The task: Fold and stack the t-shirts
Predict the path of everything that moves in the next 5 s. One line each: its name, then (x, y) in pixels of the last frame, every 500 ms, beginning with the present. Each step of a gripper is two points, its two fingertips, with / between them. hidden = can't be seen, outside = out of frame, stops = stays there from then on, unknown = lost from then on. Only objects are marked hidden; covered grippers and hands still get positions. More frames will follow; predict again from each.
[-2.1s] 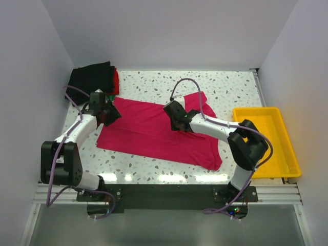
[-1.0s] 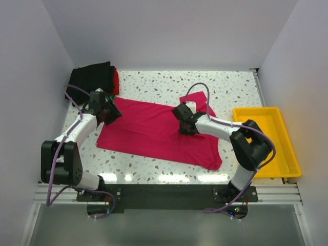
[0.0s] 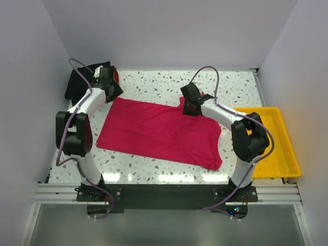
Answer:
robot's left gripper: (113, 98)/(120, 93) (115, 100)/(120, 97) (117, 98)/(120, 96) (118, 98)/(118, 98) (119, 100)/(119, 100) (120, 100)/(120, 100) (121, 99)/(121, 99) (120, 98)/(120, 98) (116, 98)/(116, 98) (115, 98)/(115, 98) (111, 102)/(111, 102)
robot's right gripper: (186, 113)/(190, 113) (189, 103)/(194, 104) (192, 101)/(196, 103) (195, 101)/(199, 102) (202, 100)/(206, 102) (203, 90)/(207, 92) (201, 93)/(203, 94) (203, 91)/(203, 91) (205, 86)/(205, 86) (209, 89)/(209, 89) (212, 106)/(212, 106)

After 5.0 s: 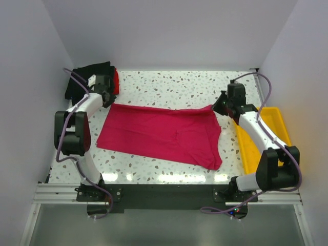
robot's left gripper: (111, 102)/(111, 102) (108, 111)/(108, 111) (104, 116)/(104, 116) (105, 122)/(105, 122) (104, 124)/(104, 124) (103, 126)/(103, 126) (102, 127)/(105, 124) (101, 125)/(106, 119) (105, 124)/(110, 118) (106, 124)/(111, 118) (110, 123)/(116, 118)
robot's right gripper: (212, 108)/(212, 108) (211, 121)/(211, 121) (213, 127)/(213, 127) (212, 135)/(212, 135) (212, 139)/(212, 139) (206, 144)/(206, 144) (205, 149)/(205, 149) (199, 150)/(199, 150) (191, 149)/(192, 149) (186, 148)/(186, 148) (188, 149)/(188, 149)

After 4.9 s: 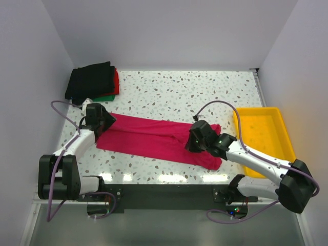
robot's left gripper: (109, 123)/(114, 118) (113, 123)/(119, 118) (121, 124)/(127, 120) (123, 123)/(129, 119) (124, 123)/(129, 119) (124, 123)/(130, 119) (124, 125)/(130, 121) (124, 125)/(130, 121) (125, 124)/(131, 120) (125, 124)/(131, 120) (132, 126)/(137, 123)
robot's right gripper: (186, 147)/(186, 147) (198, 154)/(205, 155) (188, 137)/(196, 137) (185, 129)/(191, 129) (185, 135)/(188, 135) (182, 134)/(182, 134) (174, 142)/(174, 142) (171, 146)/(173, 146) (188, 136)/(190, 136) (182, 148)/(183, 148) (182, 148)/(183, 148)

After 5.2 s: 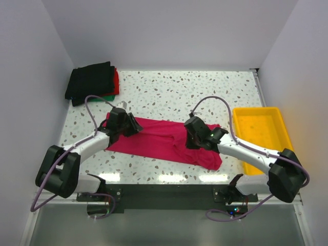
pink t-shirt: (162, 140) (162, 139) (159, 135) (153, 131) (153, 127) (154, 126) (163, 128) (170, 130) stops
robot's left gripper: (138, 130)/(142, 128) (144, 138)/(145, 137) (146, 146)/(146, 146) (166, 139)/(167, 138) (163, 129)/(164, 129) (153, 144)/(154, 144) (169, 149)/(170, 149) (183, 142)/(186, 142) (151, 142)/(151, 142) (143, 152)/(143, 152) (142, 155)/(142, 155)
robot's right gripper: (186, 145)/(187, 145) (186, 155)/(187, 155) (188, 130)/(189, 130) (179, 105)/(181, 105) (183, 101)/(187, 101) (195, 99)/(198, 100) (196, 91)/(199, 91) (194, 86)/(200, 87) (181, 76)/(187, 77) (166, 92)/(171, 93) (163, 88)/(168, 89)

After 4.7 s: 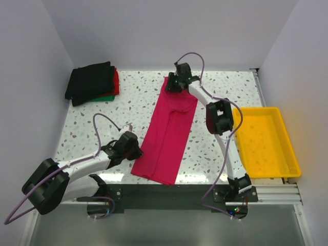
robot's left gripper: (142, 153)/(142, 153) (143, 155)/(143, 155) (146, 150)/(148, 150) (151, 166)/(151, 166) (160, 166)/(160, 166) (165, 162)/(167, 162) (164, 162)/(166, 162) (167, 169)/(168, 169) (167, 172)/(169, 172) (152, 162)/(156, 162) (145, 171)/(150, 171)
robot's right gripper: (165, 90)/(170, 91) (163, 88)/(168, 88) (165, 81)/(171, 82) (176, 101)/(178, 101) (179, 103)/(181, 103) (179, 94)/(182, 94) (179, 86)/(183, 86) (185, 95)/(188, 96) (189, 127)/(193, 128) (191, 158)/(198, 159) (187, 172)/(194, 174)

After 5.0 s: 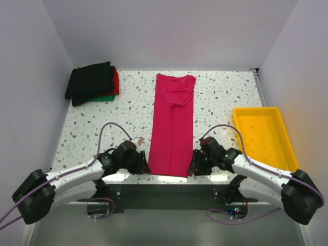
pink t-shirt: (173, 127) (173, 127) (173, 127) (173, 129) (172, 129) (173, 121) (173, 115) (174, 112) stops
robot's left gripper: (146, 171)/(150, 171) (149, 171)/(152, 171) (150, 173)/(150, 173) (151, 178)/(151, 178) (149, 178)/(149, 178) (157, 156)/(157, 156) (158, 126)/(158, 126) (157, 115)/(157, 115) (156, 110)/(156, 110) (153, 108)/(158, 106) (166, 114)/(166, 114)
robot's right gripper: (187, 172)/(194, 174) (185, 173)/(191, 174) (185, 173)/(189, 174) (187, 174)/(187, 174) (191, 178)/(191, 178) (187, 155)/(187, 155) (190, 124)/(190, 124) (189, 116)/(189, 116) (189, 112)/(189, 112) (186, 106)/(192, 108) (182, 116)/(185, 116)

